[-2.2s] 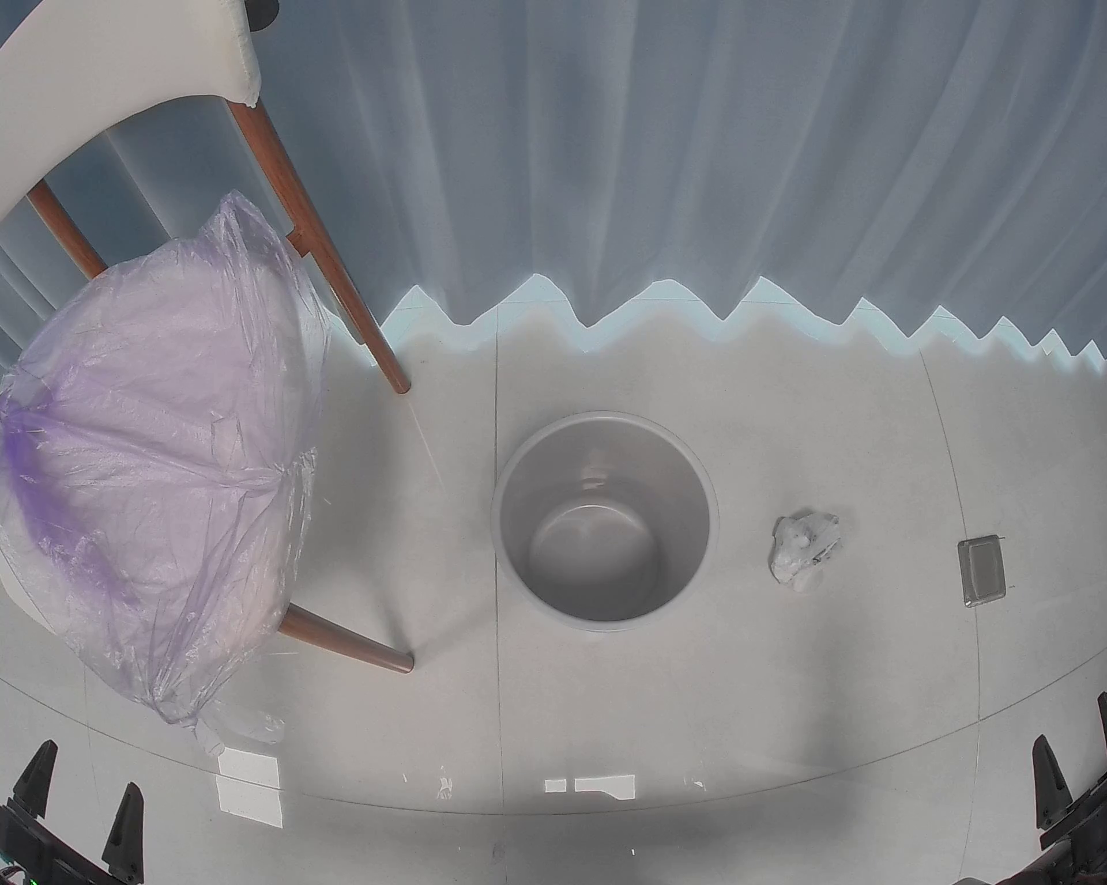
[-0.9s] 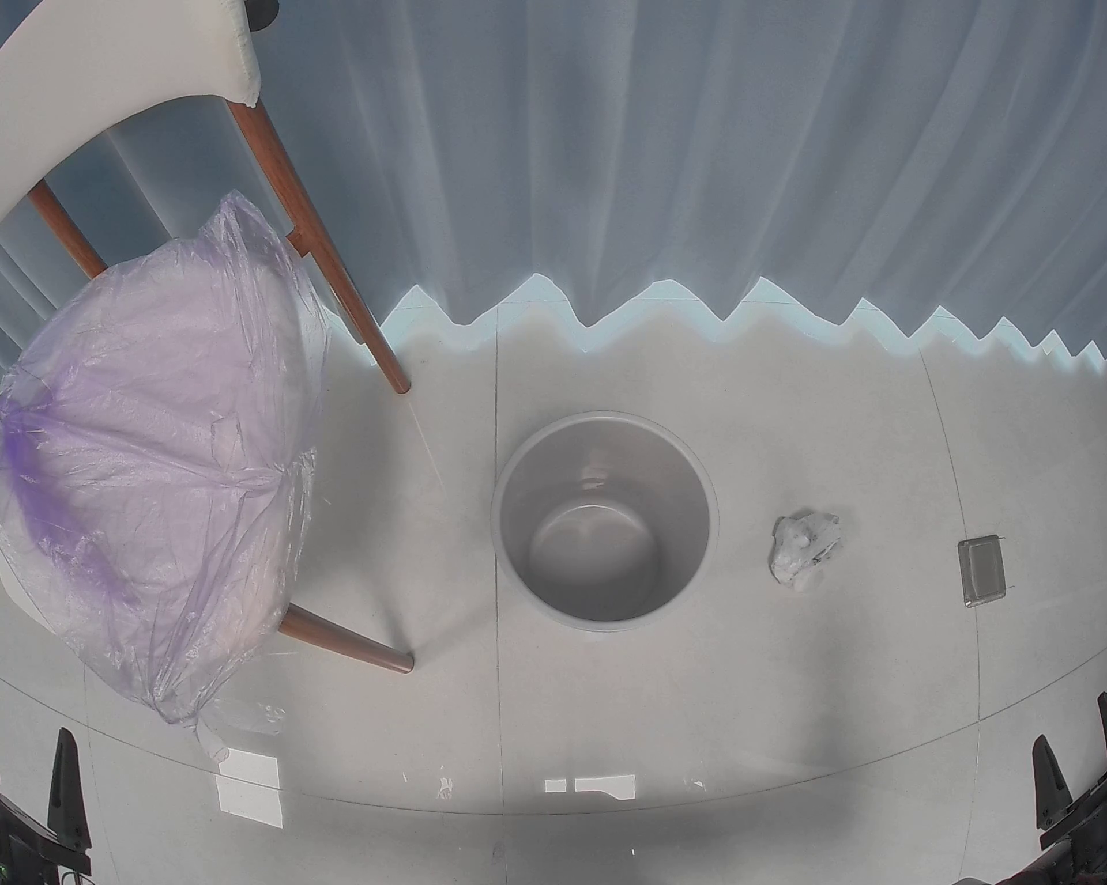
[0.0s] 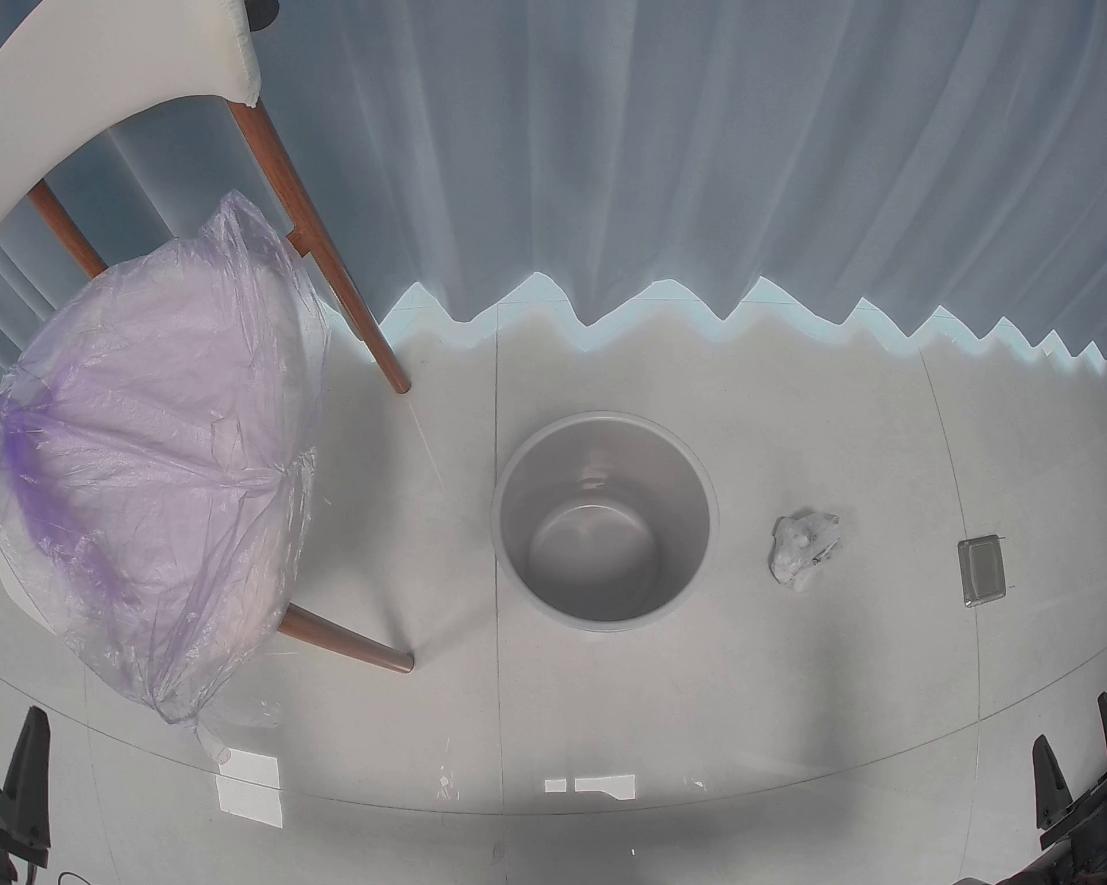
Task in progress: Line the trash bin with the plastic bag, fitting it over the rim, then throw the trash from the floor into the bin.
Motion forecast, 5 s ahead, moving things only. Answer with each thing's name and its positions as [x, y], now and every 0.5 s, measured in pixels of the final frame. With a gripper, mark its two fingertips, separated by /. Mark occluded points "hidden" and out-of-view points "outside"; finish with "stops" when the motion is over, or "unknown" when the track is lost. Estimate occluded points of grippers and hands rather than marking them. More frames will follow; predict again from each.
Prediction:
robot's left gripper: outside/[36, 713] [27, 512]/[93, 589] [124, 466]/[189, 577] [228, 471]/[305, 626] [308, 478]/[390, 645] [318, 439]/[417, 584] [281, 426]/[403, 536] [201, 382]/[326, 475] [201, 345]/[321, 443] [246, 379]/[340, 469] [256, 390]/[341, 472]

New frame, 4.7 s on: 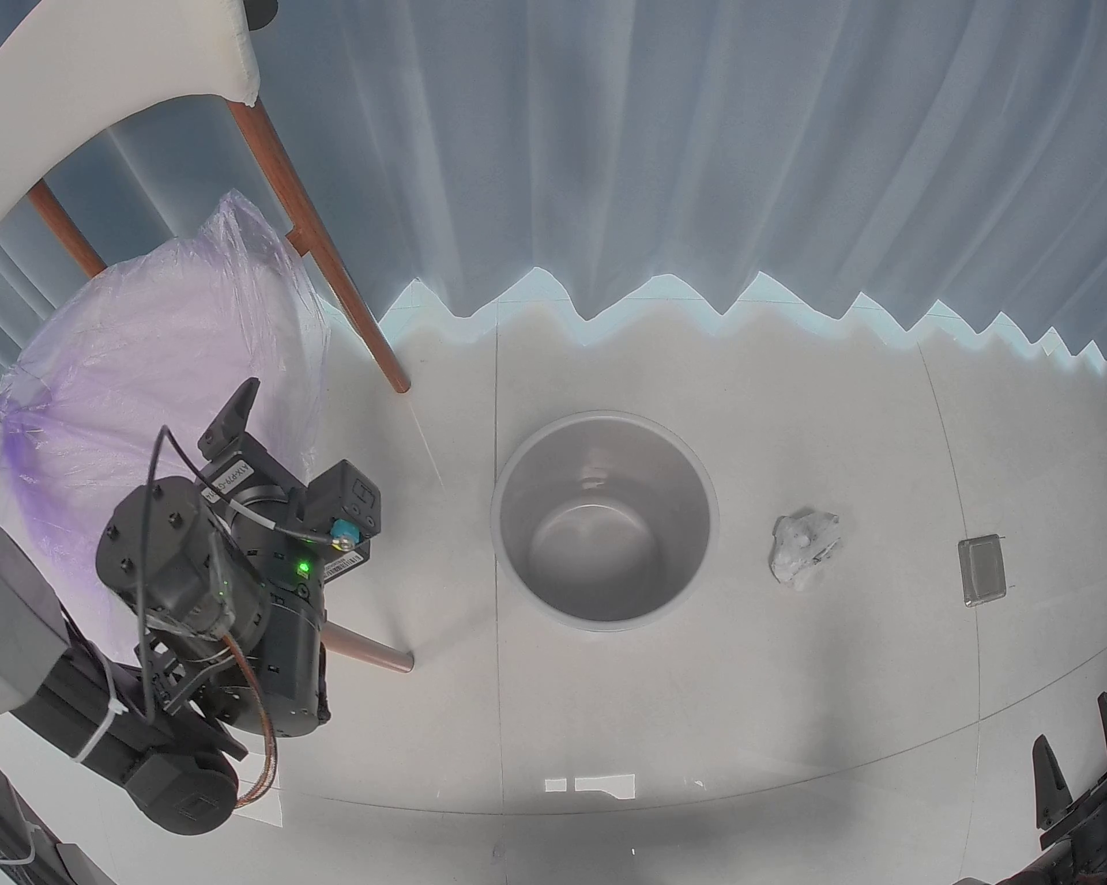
purple plastic bag: [166, 460] [166, 456] [183, 454] [201, 451] [218, 450] [232, 453] [247, 456] [262, 462] [269, 465] [288, 477] [285, 476]
robot's left gripper: [255, 388]/[345, 472] [241, 379]/[324, 458] [252, 394]/[290, 428] [280, 408]/[284, 412] [340, 450]/[345, 454] [395, 429]/[402, 433] [364, 397]/[371, 401] [382, 433]/[389, 438] [417, 463]/[423, 469] [430, 483]/[436, 488] [368, 482]/[372, 487]

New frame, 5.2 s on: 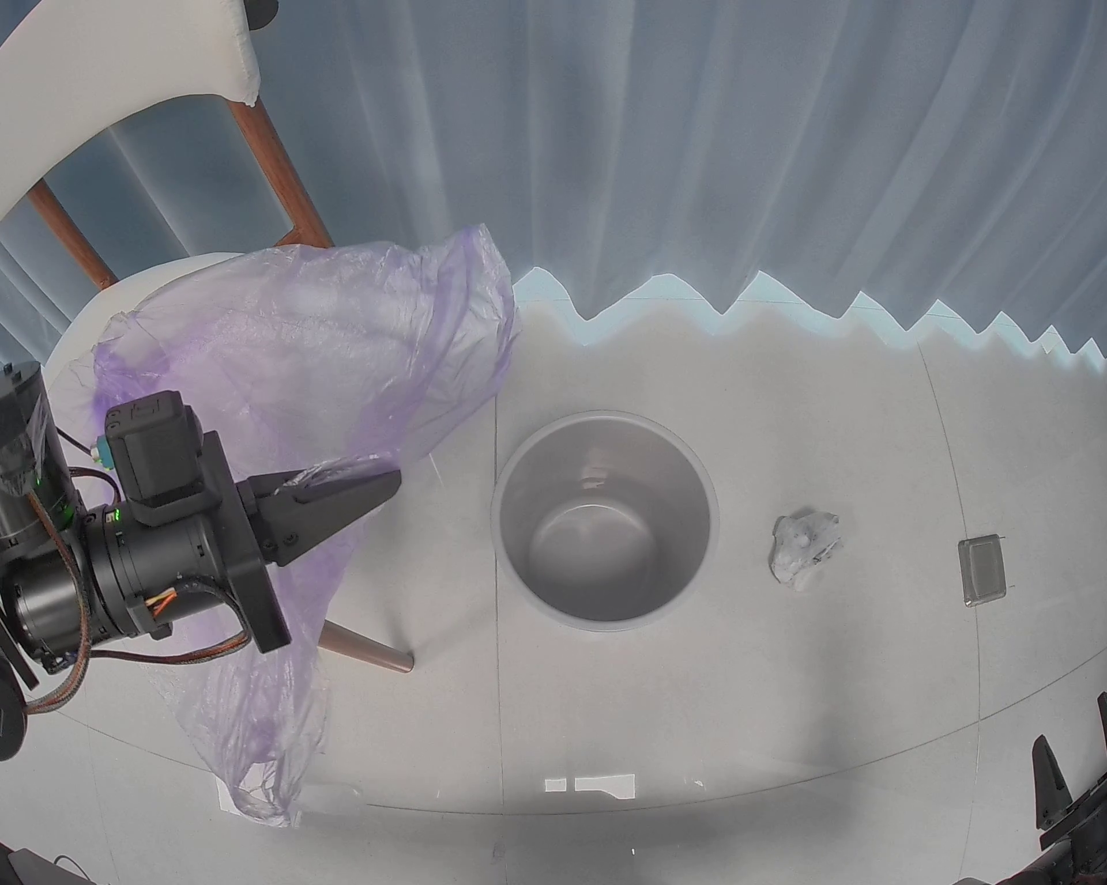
purple plastic bag: [282, 474] [309, 462] [331, 442] [369, 421] [419, 436] [432, 434] [427, 446] [443, 458] [493, 464] [526, 478] [536, 506]
robot's left gripper: [390, 473]/[394, 478] [439, 455]/[442, 458] [427, 314]/[429, 315] [482, 239]/[485, 238] [564, 282]/[566, 281] [566, 265]/[569, 263] [570, 276]/[573, 275] [546, 308]/[549, 307] [555, 317]/[558, 317] [567, 364]/[570, 364] [616, 443]/[619, 444]

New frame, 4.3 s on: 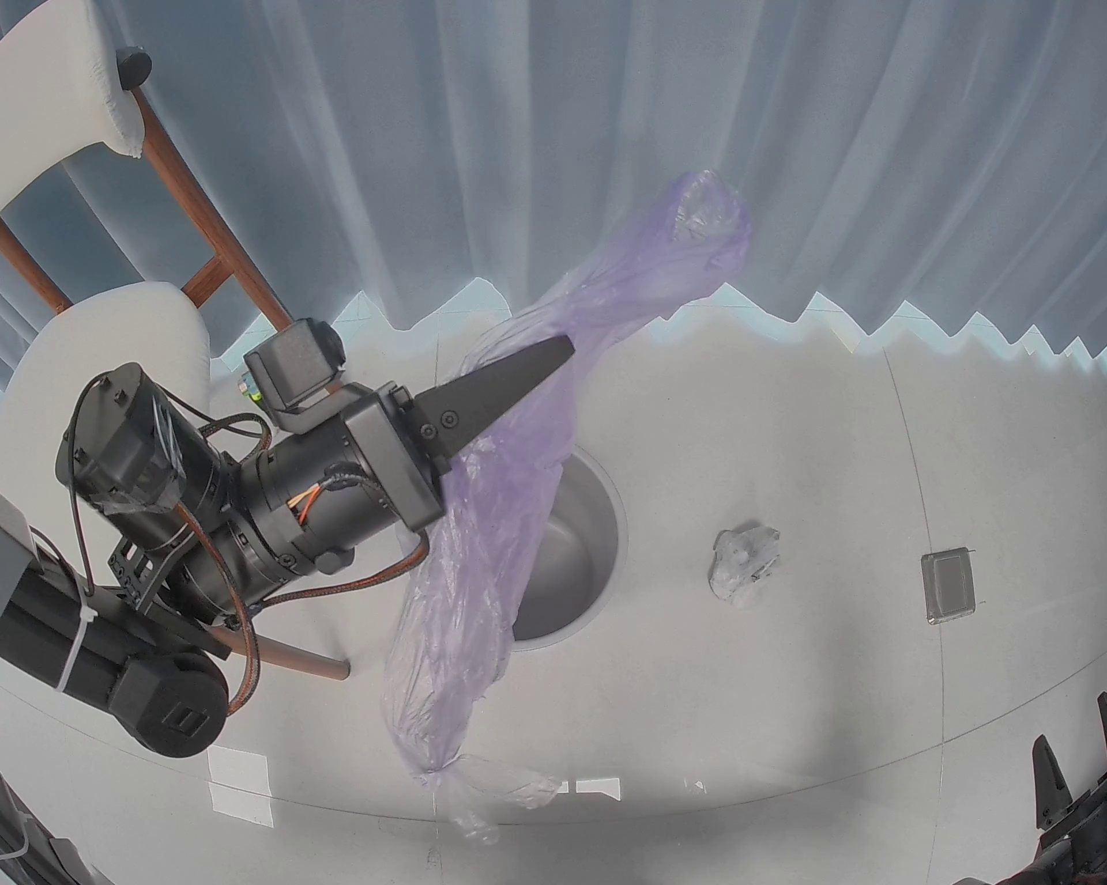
purple plastic bag: [522, 467] [532, 495] [542, 523] [549, 548] [543, 557] [536, 565] [531, 577] [527, 595] [529, 606] [536, 583] [545, 544]
robot's left gripper: [561, 345]/[563, 345] [603, 418]/[606, 419] [627, 471]/[630, 473] [533, 451]/[535, 452] [444, 397]/[445, 397] [480, 465]/[482, 466] [485, 483]/[487, 483] [487, 482]/[489, 483] [511, 468]/[514, 469] [518, 435]/[521, 435] [497, 438]/[500, 438]

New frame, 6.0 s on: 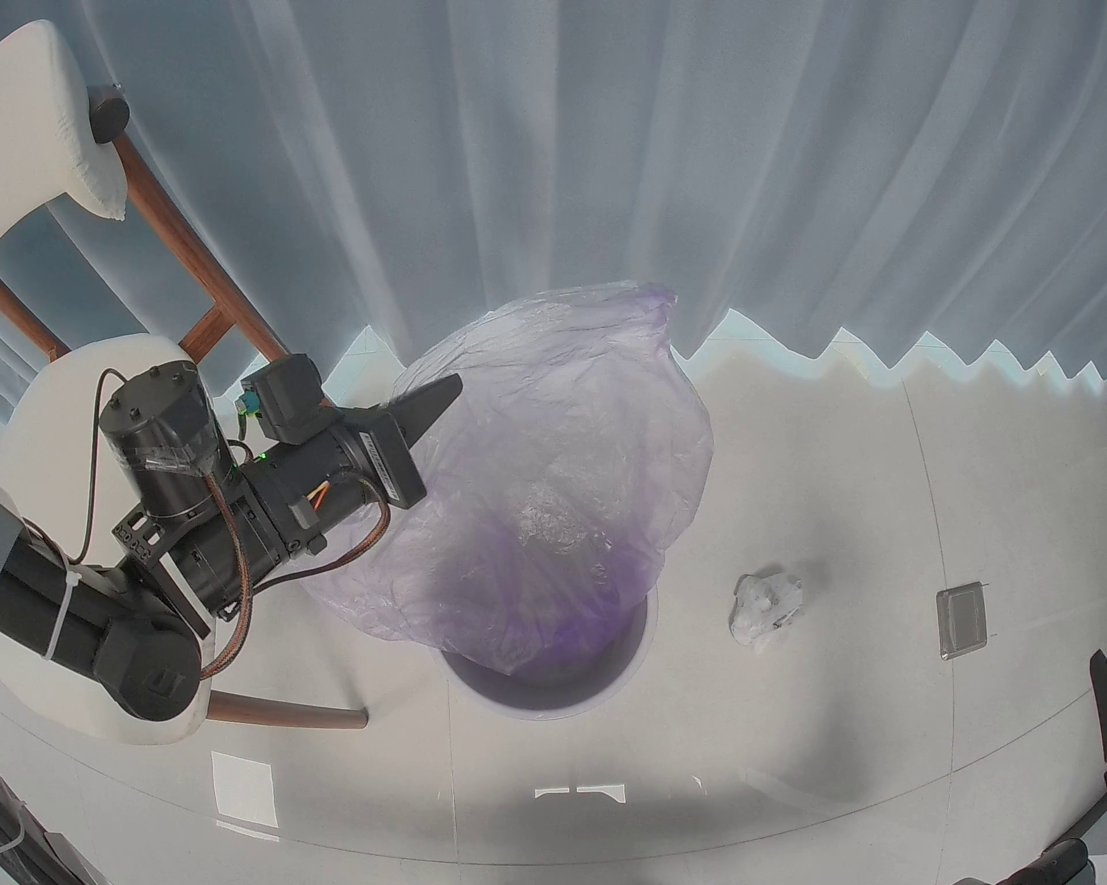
purple plastic bag: [531, 487] [541, 487] [547, 470] [552, 476] [557, 482] [555, 477] [557, 477] [562, 482] [567, 486] [573, 491] [574, 503]
robot's left gripper: [452, 383]/[456, 383] [471, 375]/[476, 375] [480, 361]/[485, 361] [495, 393]/[501, 393] [494, 379]/[499, 379] [494, 370]/[499, 370] [496, 374]/[501, 374] [516, 393]/[522, 393] [519, 398]/[524, 398] [523, 403]/[528, 403] [529, 410]/[535, 410]
robot's right gripper: [1098, 656]/outside [1018, 633]/[1055, 620] [960, 603]/[1001, 587] [905, 548]/[955, 546] [859, 553]/[926, 548] [852, 561]/[920, 558] [821, 546]/[889, 545] [746, 517]/[817, 522] [750, 534]/[776, 536] [747, 521]/[751, 522] [649, 521]/[653, 520]

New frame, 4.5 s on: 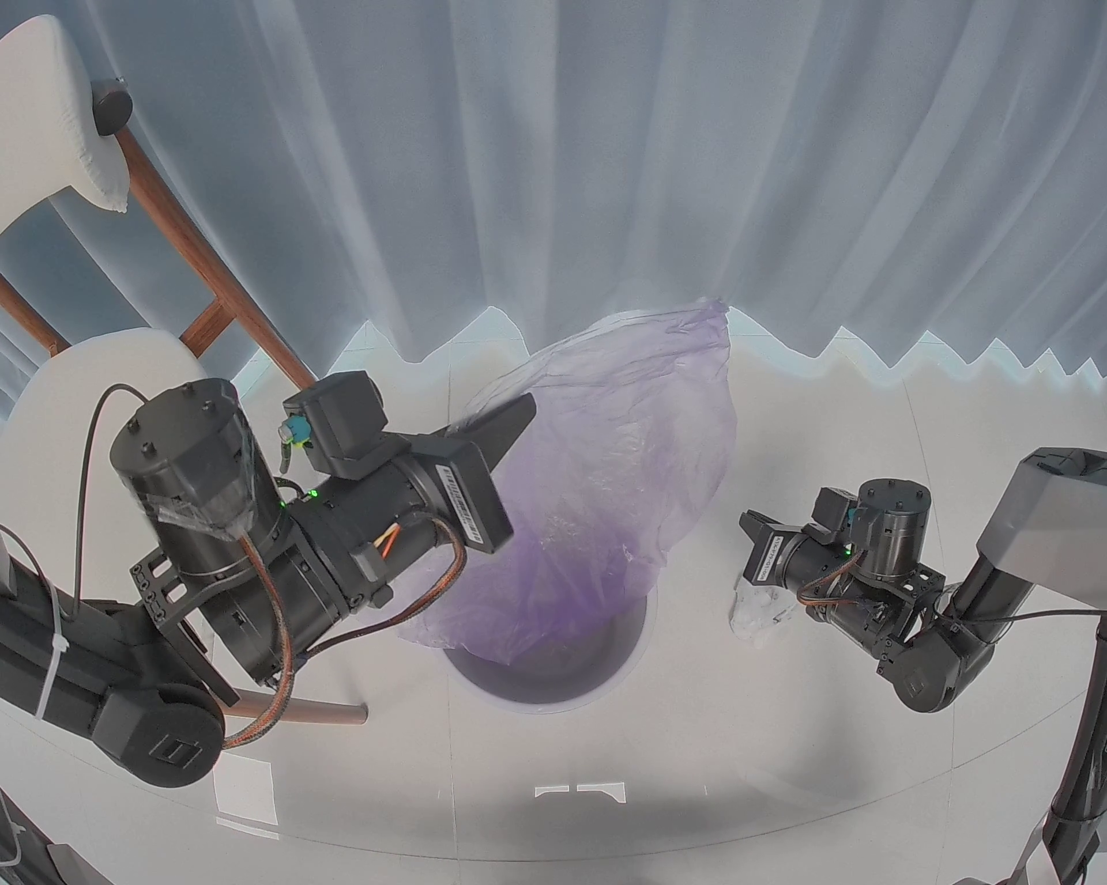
purple plastic bag: [573, 491] [574, 503] [540, 544] [543, 552] [539, 549] [537, 551] [535, 558] [533, 565] [536, 570] [541, 575] [547, 574]
robot's left gripper: [523, 403]/[528, 403] [529, 410]/[535, 410] [530, 424]/[536, 424] [536, 448]/[541, 449] [536, 450]/[541, 450] [538, 464]/[543, 465] [544, 493]/[549, 494] [542, 513]/[547, 515] [568, 587]/[573, 591] [577, 604]/[581, 608] [571, 580]/[576, 584]
robot's right gripper: [747, 521]/[751, 522] [649, 521]/[653, 520] [530, 600]/[534, 598] [571, 629]/[575, 628] [655, 633]/[659, 632] [664, 583]/[666, 584] [650, 541]/[652, 544] [644, 496]/[685, 578] [655, 457]/[697, 548] [627, 516]/[676, 595] [653, 559]/[655, 563]

